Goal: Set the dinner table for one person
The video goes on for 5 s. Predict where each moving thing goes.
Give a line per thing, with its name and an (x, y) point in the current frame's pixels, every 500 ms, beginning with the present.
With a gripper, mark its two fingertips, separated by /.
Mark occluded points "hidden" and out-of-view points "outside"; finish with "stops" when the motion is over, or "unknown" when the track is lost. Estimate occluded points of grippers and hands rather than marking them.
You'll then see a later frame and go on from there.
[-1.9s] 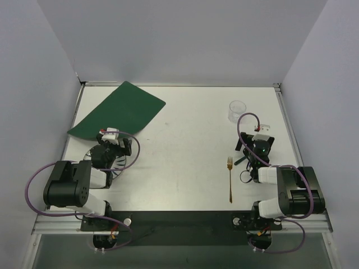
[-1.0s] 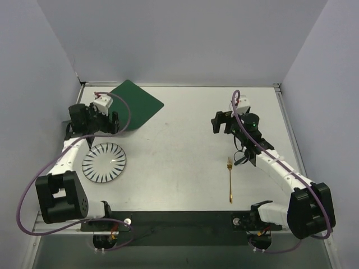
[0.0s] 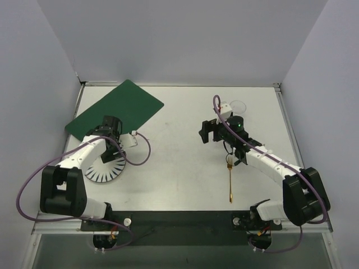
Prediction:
green placemat: (116, 114) (116, 114) (134, 108) (166, 131) (178, 132) (173, 117) (172, 118) (175, 123) stops
gold fork: (230, 179) (230, 179) (230, 179) (227, 181) (224, 179) (223, 175) stops
robot's left gripper: (100, 144)/(105, 159) (100, 147)/(101, 148) (134, 133)/(134, 133) (150, 162)/(150, 162) (138, 152)/(138, 152) (141, 137)/(141, 137) (137, 142)/(137, 142) (140, 134)/(135, 146) (126, 123)/(126, 139) (131, 136)/(136, 144) (131, 134)/(137, 143)
robot's right gripper: (200, 132)/(215, 126) (199, 134)/(214, 127) (199, 133)/(214, 126) (207, 124)/(225, 120) (203, 129)/(220, 127) (203, 131)/(220, 130) (202, 129)/(218, 129) (203, 132)/(219, 133) (212, 131)/(220, 132) (214, 134)/(219, 134) (214, 137)/(220, 138)

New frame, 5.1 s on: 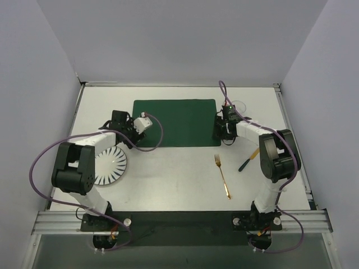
white plate with blue stripes: (105, 164) (105, 164) (105, 164) (110, 170) (116, 167) (119, 166) (126, 164) (146, 133) (168, 118) (171, 121) (172, 124)
robot's left gripper: (130, 133)/(137, 143) (88, 124)/(104, 130) (78, 164)/(92, 165) (92, 163)/(92, 163) (99, 157)/(99, 157) (102, 152)/(102, 152) (91, 138)/(106, 145) (86, 132)/(102, 138) (101, 134)/(116, 141) (102, 135)/(117, 142) (105, 133)/(120, 141)
robot's right gripper: (214, 137)/(220, 138) (208, 129)/(221, 130) (188, 127)/(202, 124) (166, 137)/(179, 134) (134, 153)/(145, 151) (129, 157)/(134, 157) (136, 159)/(137, 159) (159, 131)/(159, 131) (182, 121)/(183, 122) (182, 127)/(187, 131) (189, 129)/(197, 132)

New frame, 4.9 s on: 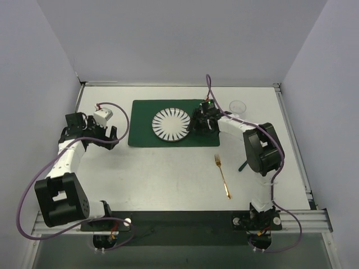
gold fork: (223, 175) (223, 175) (223, 175) (219, 175) (187, 131) (150, 117) (141, 121) stops
robot's left gripper: (104, 134)/(119, 141) (114, 135)/(128, 143) (114, 134)/(128, 143) (114, 135)/(128, 143) (111, 128)/(125, 137) (97, 129)/(113, 135) (100, 130)/(116, 136) (101, 131)/(116, 137) (101, 131)/(117, 137) (111, 124)/(126, 131) (122, 122)/(137, 129)
robot's right gripper: (187, 130)/(194, 133) (206, 141)/(219, 141) (214, 173)/(222, 174) (218, 173)/(218, 173) (190, 129)/(190, 129) (149, 116)/(149, 116) (140, 116)/(140, 116) (140, 117)/(140, 117) (138, 116)/(140, 117) (145, 120)/(149, 121) (201, 122)/(210, 124)

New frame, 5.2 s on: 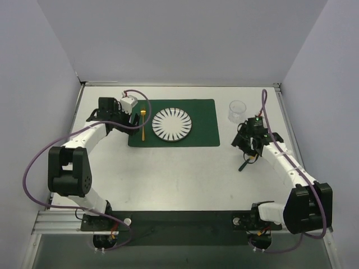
gold knife with dark handle: (251, 157) (251, 157) (255, 154) (247, 135) (215, 109) (205, 120) (205, 123) (204, 123) (204, 123) (204, 123) (204, 126)
robot's right gripper: (233, 146)/(242, 150) (240, 160)/(248, 165) (246, 164)/(247, 165) (253, 146)/(255, 146) (211, 118)/(212, 118) (204, 126)/(205, 127) (204, 132)/(205, 132) (203, 128)/(204, 128) (202, 130)/(203, 130) (202, 130)/(203, 130) (204, 133)/(205, 133)

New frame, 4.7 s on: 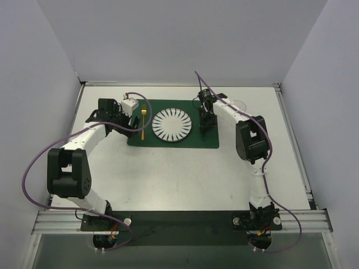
clear drinking glass: (237, 112) (237, 112) (237, 112) (237, 112) (237, 112) (237, 112) (237, 111) (230, 101) (212, 98) (206, 99) (205, 99)
robot's right gripper: (202, 132)/(203, 132) (203, 133)/(205, 133) (202, 134)/(204, 134) (200, 134)/(205, 134) (217, 108)/(224, 109) (245, 110)/(251, 113) (243, 108)/(246, 110) (239, 103)/(240, 103) (217, 96)/(217, 96) (213, 97)/(214, 97) (212, 98)/(213, 98)

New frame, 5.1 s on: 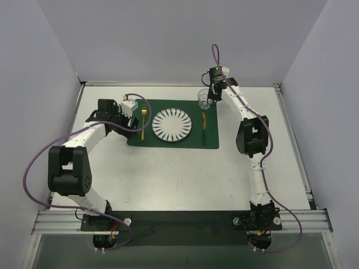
robot's left gripper: (123, 125)/(137, 133) (122, 125)/(136, 133) (122, 125)/(136, 133) (129, 126)/(141, 134) (136, 126)/(145, 132) (136, 126)/(145, 133) (136, 126)/(145, 133) (138, 127)/(147, 135) (112, 113)/(126, 120) (98, 128)/(114, 131) (99, 127)/(115, 130)
robot's right gripper: (212, 98)/(212, 98) (211, 100)/(212, 100) (207, 99)/(214, 100) (206, 109)/(214, 109) (205, 134)/(212, 135) (206, 133)/(213, 134) (206, 132)/(213, 133) (208, 131)/(215, 132) (247, 126)/(255, 130) (257, 128)/(265, 134) (258, 128)/(265, 133)

